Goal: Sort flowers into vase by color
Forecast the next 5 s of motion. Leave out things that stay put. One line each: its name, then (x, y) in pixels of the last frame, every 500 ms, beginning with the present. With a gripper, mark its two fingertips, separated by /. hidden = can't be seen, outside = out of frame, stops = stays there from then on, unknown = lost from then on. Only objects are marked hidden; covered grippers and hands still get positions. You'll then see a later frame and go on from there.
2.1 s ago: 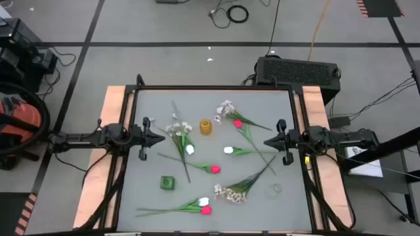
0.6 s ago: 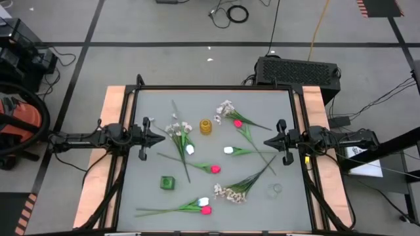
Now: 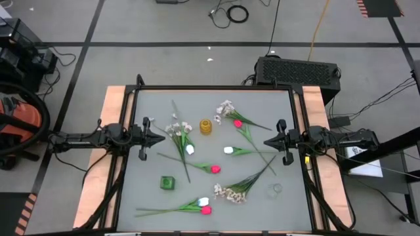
robot's left gripper: (165, 139)/(165, 139) (165, 139)/(165, 139) (165, 139)/(165, 139) (165, 139)/(165, 139) (165, 138)/(165, 139) (159, 129)/(159, 129) (159, 113)/(159, 114) (173, 123)/(173, 124) (189, 131)/(189, 131) (190, 126)/(190, 127) (188, 124)/(189, 124)
robot's right gripper: (264, 143)/(264, 143) (264, 143)/(264, 143) (264, 143)/(264, 143) (264, 143)/(264, 143) (264, 143)/(264, 143) (264, 143)/(264, 143) (264, 143)/(264, 143) (264, 143)/(264, 143) (265, 141)/(265, 141) (286, 120)/(286, 120) (254, 127)/(254, 127)

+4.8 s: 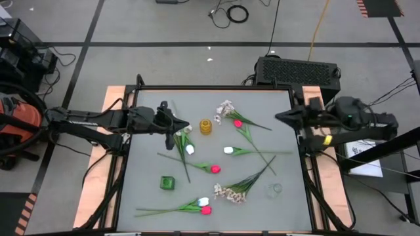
pale pink blossom bunch: (178, 138) (178, 138) (178, 138) (178, 138) (178, 138) (178, 138) (178, 138) (178, 138) (179, 137) (182, 130) (182, 119)
robot's left gripper: (189, 124)/(189, 125) (186, 127)/(186, 127) (189, 136)/(190, 136) (191, 134)/(191, 134) (191, 142)/(191, 142) (181, 144)/(183, 147) (174, 139)/(184, 143) (174, 145)/(184, 148) (174, 145)/(183, 148) (176, 138)/(176, 138) (176, 127)/(177, 128)
robot's right gripper: (271, 118)/(271, 118) (242, 136)/(242, 136) (237, 138)/(237, 138) (235, 130)/(235, 130) (236, 132)/(236, 132) stops

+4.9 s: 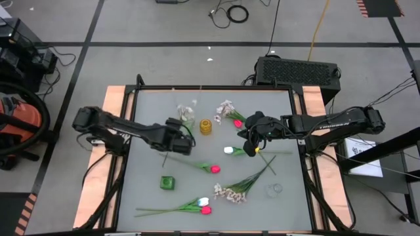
pale pink blossom bunch: (182, 121) (181, 110) (199, 112) (213, 123) (222, 135) (226, 137) (224, 133) (224, 126) (222, 125) stops
robot's left gripper: (176, 130)/(177, 130) (171, 118)/(172, 119) (190, 118)/(191, 119) (211, 134)/(211, 136) (220, 146)/(219, 148) (224, 145)/(224, 147) (225, 143)/(225, 149) (221, 131)/(223, 149) (218, 123)/(223, 140) (223, 133)/(223, 150) (224, 131)/(221, 149)
robot's right gripper: (238, 134)/(238, 134) (237, 133)/(237, 133) (227, 140)/(227, 140) (223, 153)/(223, 149) (211, 163)/(211, 151) (209, 161)/(208, 155) (216, 154)/(216, 154) (220, 148)/(220, 148) stops

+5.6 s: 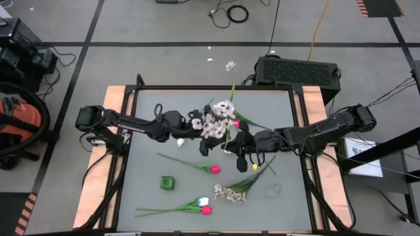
pale pink blossom bunch: (218, 123) (217, 121) (216, 109) (211, 90) (207, 85) (205, 84) (204, 87) (202, 94) (203, 98) stops
robot's left gripper: (231, 121)/(230, 137) (230, 130)/(229, 135) (226, 122)/(226, 124) (218, 97)/(218, 97) (213, 92)/(213, 92) (211, 91)/(211, 92) (210, 89)/(212, 93) (205, 93)/(211, 100) (199, 100)/(208, 111) (180, 110)/(188, 122) (174, 113)/(183, 125)
robot's right gripper: (221, 147)/(221, 147) (222, 148)/(222, 147) (225, 148)/(226, 144) (243, 147)/(245, 139) (243, 145)/(245, 138) (243, 145)/(245, 137) (243, 142)/(245, 135) (243, 142)/(246, 134) (243, 141)/(246, 134) (241, 128)/(244, 121) (231, 115)/(236, 106)

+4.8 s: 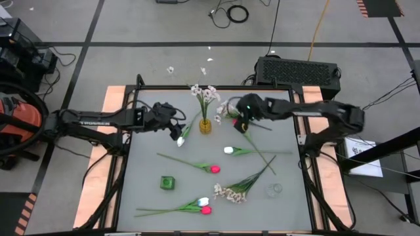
pale pink blossom bunch: (233, 114) (233, 114) (234, 115) (237, 109) (242, 99) (246, 113) (238, 128) (230, 140) (227, 138) (225, 139) (222, 139)
robot's left gripper: (175, 112)/(185, 124) (174, 116)/(183, 129) (175, 120)/(184, 133) (172, 121)/(181, 134) (173, 125)/(180, 139) (194, 130)/(196, 150) (221, 139)/(223, 160) (232, 142)/(235, 163) (232, 141)/(235, 155) (231, 145)/(231, 149) (228, 147)/(228, 148)
robot's right gripper: (234, 117)/(239, 110) (231, 114)/(235, 105) (232, 117)/(234, 110) (235, 109)/(235, 108) (244, 97)/(244, 96) (243, 125)/(243, 125) (228, 144)/(228, 143) (225, 144)/(225, 144) (223, 142)/(223, 141) (223, 142)/(223, 142) (227, 145)/(227, 136)

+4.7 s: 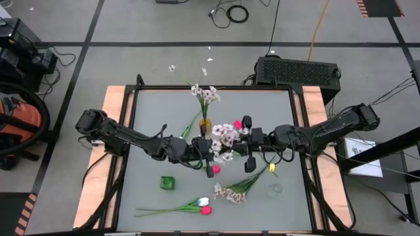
pale pink blossom bunch: (225, 140) (219, 138) (196, 116) (190, 103) (189, 100) (189, 100) (191, 101) (194, 102) (192, 107) stops
robot's left gripper: (231, 148)/(231, 149) (221, 144)/(221, 146) (201, 120)/(202, 122) (197, 108)/(198, 109) (196, 106)/(197, 107) (196, 105)/(197, 106) (196, 107)/(197, 108) (199, 109)/(200, 110) (194, 109)/(200, 118) (183, 113)/(189, 124) (173, 123)/(179, 133)
robot's right gripper: (223, 144)/(222, 141) (234, 146)/(233, 132) (239, 147)/(239, 132) (238, 145)/(238, 131) (236, 143)/(237, 130) (236, 143)/(237, 130) (236, 144)/(237, 130) (236, 144)/(237, 130) (240, 149)/(240, 136) (253, 168)/(251, 155) (250, 185)/(246, 173)

